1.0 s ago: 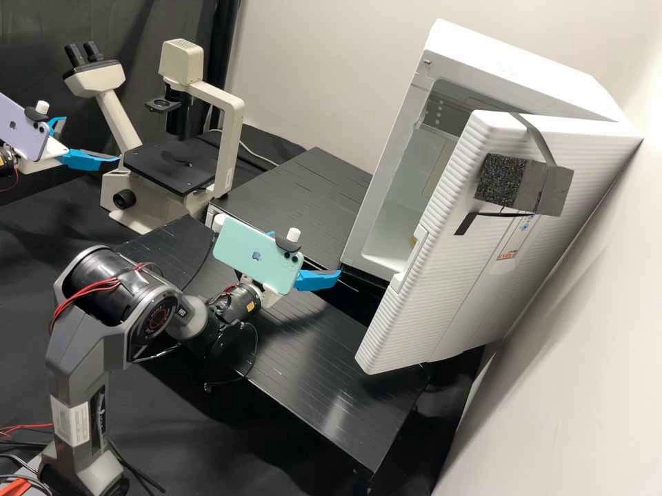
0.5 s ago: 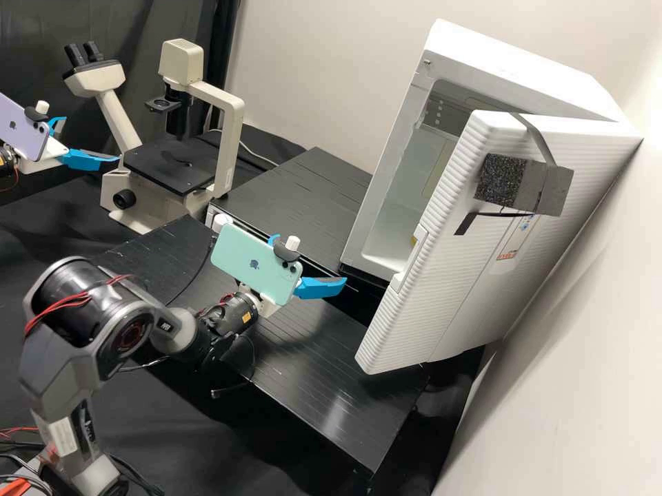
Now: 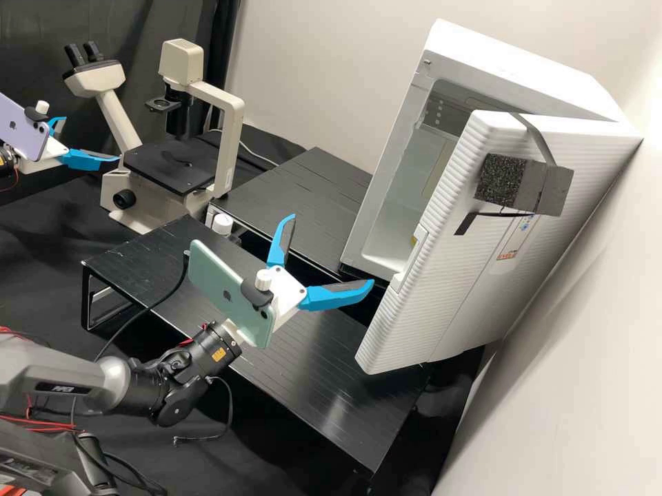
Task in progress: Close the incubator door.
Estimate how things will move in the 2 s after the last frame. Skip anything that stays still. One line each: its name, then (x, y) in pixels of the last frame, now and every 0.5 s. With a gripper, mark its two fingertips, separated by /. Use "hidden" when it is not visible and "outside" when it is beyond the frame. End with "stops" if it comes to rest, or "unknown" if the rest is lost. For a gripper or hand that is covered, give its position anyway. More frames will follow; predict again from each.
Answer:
white ribbed incubator door: (492, 236) (492, 236) (492, 236) (485, 228) (478, 205)
right gripper: (295, 215)/(373, 281) (334, 245)/(404, 330) (360, 270)/(422, 353) (345, 246)/(408, 325) (310, 221)/(380, 283)

